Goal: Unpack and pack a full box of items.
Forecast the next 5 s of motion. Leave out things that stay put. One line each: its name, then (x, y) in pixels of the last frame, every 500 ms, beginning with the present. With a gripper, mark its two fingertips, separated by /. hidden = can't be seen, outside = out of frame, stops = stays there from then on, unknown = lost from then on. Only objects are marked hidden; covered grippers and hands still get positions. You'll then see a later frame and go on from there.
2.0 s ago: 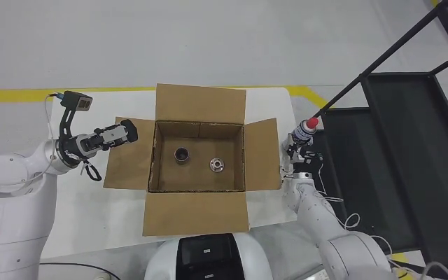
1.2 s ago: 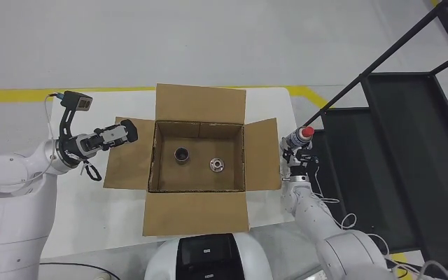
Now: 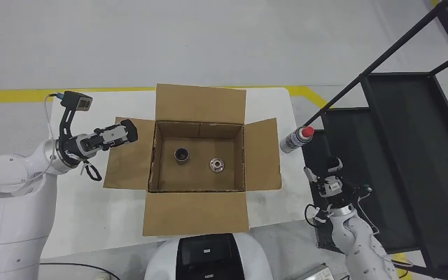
robot's right gripper: (303, 169)/(332, 157) (308, 169)/(335, 155) (314, 165)/(337, 151) (287, 168)/(305, 146) (248, 176)/(267, 146) (228, 165)/(253, 144) (223, 162)/(250, 141) (178, 157)/(210, 130) (175, 157)/(206, 132) (175, 163)/(202, 136) (170, 165)/(194, 137)

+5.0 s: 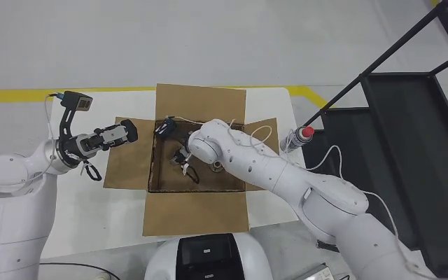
dark metal cylinder: (182, 155) (182, 155) (182, 155) (182, 155) (186, 159) (193, 165) (218, 160) (218, 160) (227, 160) (265, 154) (301, 157)
robot's right gripper: (170, 165)/(194, 137) (170, 165)/(194, 137) (170, 165)/(194, 138) (172, 160)/(191, 141) (173, 154)/(185, 142) (186, 167)/(198, 151) (210, 164)/(224, 149) (210, 163)/(224, 149) (215, 162)/(229, 148) (251, 166)/(265, 152) (298, 156)/(314, 149)

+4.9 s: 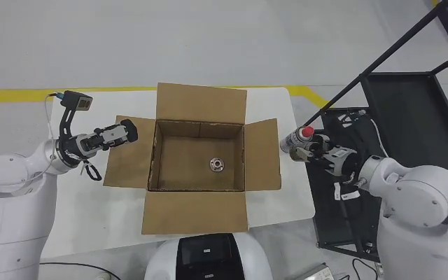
dark metal cylinder: (300, 153) (302, 171) (298, 174) (295, 175) (292, 177) (290, 179) (290, 179) (290, 180) (290, 180) (290, 180) hidden
robot's right gripper: (294, 151)/(310, 143) (294, 168)/(310, 164) (290, 171)/(305, 169) (287, 171)/(301, 170) (283, 173)/(298, 173) (282, 174)/(297, 174) (277, 175)/(304, 174) (283, 174)/(317, 172) (286, 146)/(327, 138) (221, 161)/(256, 134) (196, 158)/(229, 141)

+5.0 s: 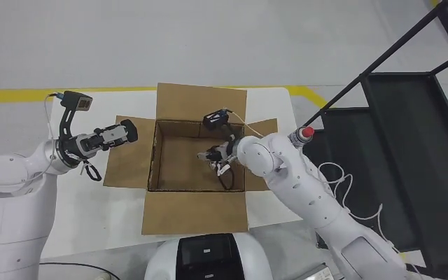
robot's right gripper: (196, 158)/(229, 141) (196, 161)/(228, 144) (196, 161)/(228, 144) (196, 161)/(228, 144) (193, 170)/(224, 150) (198, 174)/(225, 155) (206, 175)/(225, 161) (208, 171)/(223, 160) (211, 169)/(219, 163) (208, 164)/(212, 160) (207, 162)/(211, 156)

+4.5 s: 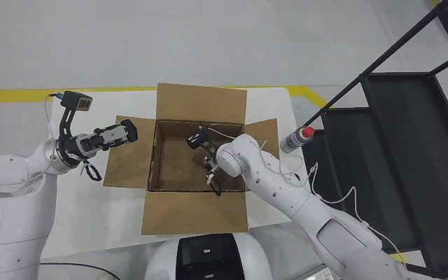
silver metal flange: (210, 162) (210, 161) (209, 160) (209, 158) (209, 158) (220, 162) (231, 165) (241, 168) (254, 171) (272, 174) (290, 177)
robot's right gripper: (208, 164)/(212, 160) (207, 162)/(211, 156) (208, 162)/(212, 157) (208, 162)/(212, 157) (208, 162)/(212, 157) (208, 162)/(212, 157) (215, 170)/(219, 164) (243, 173)/(247, 168) (243, 173)/(247, 168) (284, 162)/(289, 157) (294, 179)/(299, 176)

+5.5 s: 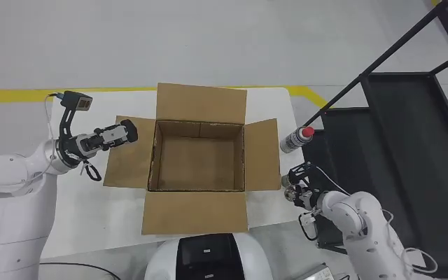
silver metal flange: (292, 193) (289, 203) (281, 201) (280, 201) (280, 201) (279, 201) (279, 201) (280, 199) (286, 194) (292, 190) (296, 187)
robot's right gripper: (289, 195)/(294, 192) (287, 204)/(292, 202) (278, 203)/(283, 200) (273, 203)/(284, 198) (265, 211)/(294, 196) (268, 207)/(289, 198) (271, 204)/(283, 199) (276, 201)/(282, 198) (275, 199)/(280, 197) (281, 203)/(286, 200) (299, 172)/(305, 169)

